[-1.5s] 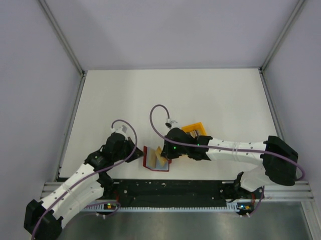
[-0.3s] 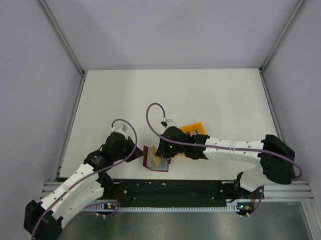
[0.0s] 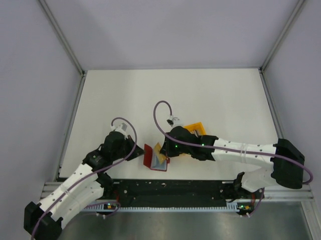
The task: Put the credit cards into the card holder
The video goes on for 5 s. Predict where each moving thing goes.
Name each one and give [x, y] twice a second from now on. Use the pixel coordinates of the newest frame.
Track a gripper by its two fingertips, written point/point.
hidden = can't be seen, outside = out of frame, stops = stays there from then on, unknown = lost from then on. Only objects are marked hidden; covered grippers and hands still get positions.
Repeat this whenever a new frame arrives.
gold credit card: [160, 153] [164, 155] [169, 157] [169, 158] [159, 158] [163, 152] [170, 154] [169, 157] [161, 157] [151, 159] [157, 159]
robot's left gripper: [145, 152]/[145, 152] [142, 157]/[142, 157] [141, 162]/[141, 162] stops
robot's right gripper: [160, 152]/[160, 152] [164, 152]/[164, 152] [172, 157]/[172, 157] [171, 158]/[171, 158] [159, 159]/[159, 159] [163, 151]/[163, 151] [172, 155]/[172, 155] [170, 157]/[170, 157] [161, 156]/[161, 156] [150, 162]/[150, 162] [158, 157]/[158, 157]

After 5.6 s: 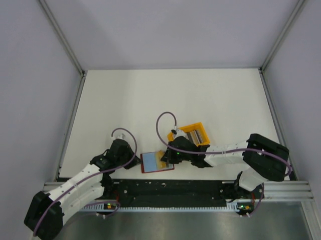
gold credit card: [161, 160] [160, 160] [158, 160] [157, 161] [157, 161] [156, 161] [156, 161] [156, 161] [155, 162] [153, 162] [150, 163]
robot's right gripper: [161, 159]/[161, 159] [159, 160]/[159, 160] [158, 161]/[158, 161] [156, 162]/[156, 162] [158, 161]/[161, 161] [156, 163]/[161, 163] [152, 165]/[156, 165] [156, 162]/[161, 161] [153, 164]/[159, 163] [151, 164]/[157, 163] [150, 166]/[154, 165]

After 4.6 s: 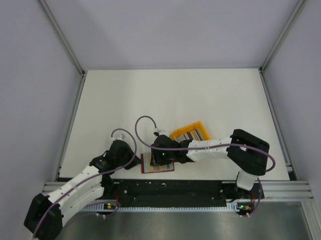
red card holder: [157, 163] [156, 164] [156, 163] [155, 163] [154, 161] [155, 158] [156, 158] [156, 158] [158, 158] [160, 157] [163, 159]
gold credit card: [152, 162] [149, 163] [149, 163] [147, 163] [146, 161] [148, 158] [148, 157] [148, 157] [152, 157] [155, 155] hidden
yellow bin with cards: [190, 137] [190, 137] [190, 138] [191, 138] [195, 136] [200, 133] stops
robot's left gripper: [141, 161]/[141, 161] [141, 162]/[141, 162] [141, 162]/[141, 162] [139, 160]/[139, 160] [138, 159]/[138, 159] [141, 153]/[141, 153] [141, 154]/[141, 154] [141, 154]/[141, 154] [143, 152]/[143, 152] [154, 151]/[154, 151] [160, 156]/[163, 155]
robot's right gripper: [151, 164]/[157, 163] [150, 166]/[154, 165] [151, 163]/[156, 161] [163, 155]/[171, 154] [171, 152]/[179, 151] [172, 150]/[180, 149] [164, 154]/[171, 153] [171, 155]/[172, 154] [172, 154]/[172, 154] [174, 155]/[174, 155] [175, 155]/[175, 155]

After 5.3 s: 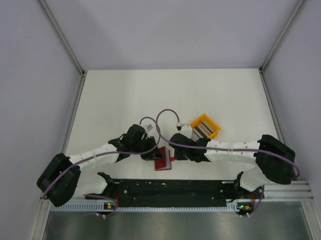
robot's left gripper: [161, 159]/[164, 158] [158, 151]/[165, 150] [149, 147]/[162, 146] [147, 148]/[156, 147] [153, 156]/[153, 156] [158, 157]/[158, 157] [161, 158]/[162, 158] [162, 158]/[162, 158] [162, 158]/[162, 158] [161, 154]/[164, 154] [147, 147]/[162, 148]
robot's right gripper: [175, 155]/[175, 155] [174, 155]/[174, 155] [173, 154]/[173, 154] [174, 155]/[174, 155] [175, 153]/[175, 153] [175, 153]/[175, 153] [174, 154]/[174, 154] [169, 158]/[171, 158] [169, 154]/[172, 154] [183, 153]/[183, 153] [186, 150]/[192, 149]

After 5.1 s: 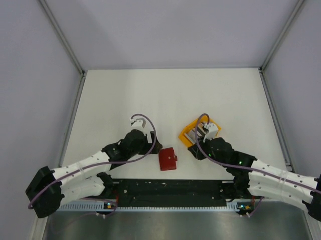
robot's left gripper: [146, 146]/[161, 146] [153, 154]/[153, 154] [162, 155]/[162, 155] [164, 157]/[164, 157] [164, 155]/[164, 155] [157, 153]/[157, 153] [150, 152]/[150, 152] [149, 152]/[149, 152] [151, 151]/[151, 151] [163, 151]/[163, 151] [164, 151]/[164, 151]
robot's right gripper: [188, 148]/[189, 147] [185, 152]/[185, 152] [181, 155]/[181, 155] [178, 156]/[178, 156] [177, 155]/[177, 155] [177, 153]/[177, 153] [179, 151]/[179, 151] [180, 152]/[181, 152] [182, 153]/[182, 153] [189, 152]/[189, 152] [193, 154]/[193, 154]

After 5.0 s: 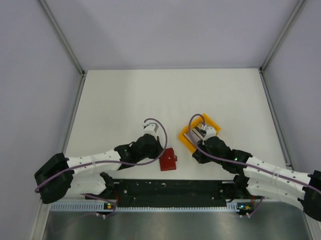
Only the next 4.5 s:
robot's left gripper: [164, 151]/[164, 151] [164, 154]/[164, 154] [163, 157]/[163, 157] stops
robot's right gripper: [193, 155]/[193, 155] [188, 156]/[188, 156] [180, 155]/[180, 155] [177, 156]/[177, 156] [174, 156]/[174, 156] [174, 157]/[174, 157] [173, 157]/[173, 157] stops

